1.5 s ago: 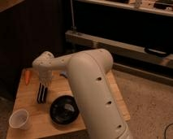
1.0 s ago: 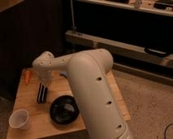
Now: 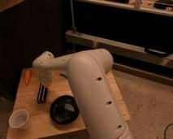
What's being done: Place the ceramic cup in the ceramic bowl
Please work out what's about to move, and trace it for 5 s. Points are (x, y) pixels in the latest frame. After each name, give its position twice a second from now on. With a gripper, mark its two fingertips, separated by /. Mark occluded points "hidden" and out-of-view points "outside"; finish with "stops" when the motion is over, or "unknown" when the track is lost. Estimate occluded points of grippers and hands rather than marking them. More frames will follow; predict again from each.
robot's right gripper: (45, 87)/(49, 85) (45, 87)/(49, 85) (45, 87)/(49, 84) (43, 88)/(47, 85) (33, 95)/(38, 92) (30, 99)/(33, 96) (27, 103)/(31, 100) (23, 106)/(37, 93) (21, 110)/(38, 94) (21, 110)/(37, 94) (14, 113)/(31, 95)

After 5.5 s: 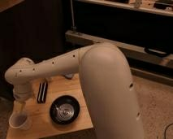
translucent white cup: (20, 120) (20, 120) (20, 120) (20, 120) (21, 120) (19, 119) (28, 114) (45, 105) (56, 102) (60, 104) (62, 106)
robot's right gripper: (18, 113)/(31, 99) (22, 113)/(31, 103) (20, 115)/(29, 105) (19, 117)/(27, 107) (24, 115)/(26, 112) (24, 113)/(25, 112) (32, 108)/(33, 107) (52, 100)/(53, 99) (62, 97)/(63, 97) (67, 99)/(68, 99) (67, 102)/(68, 101)

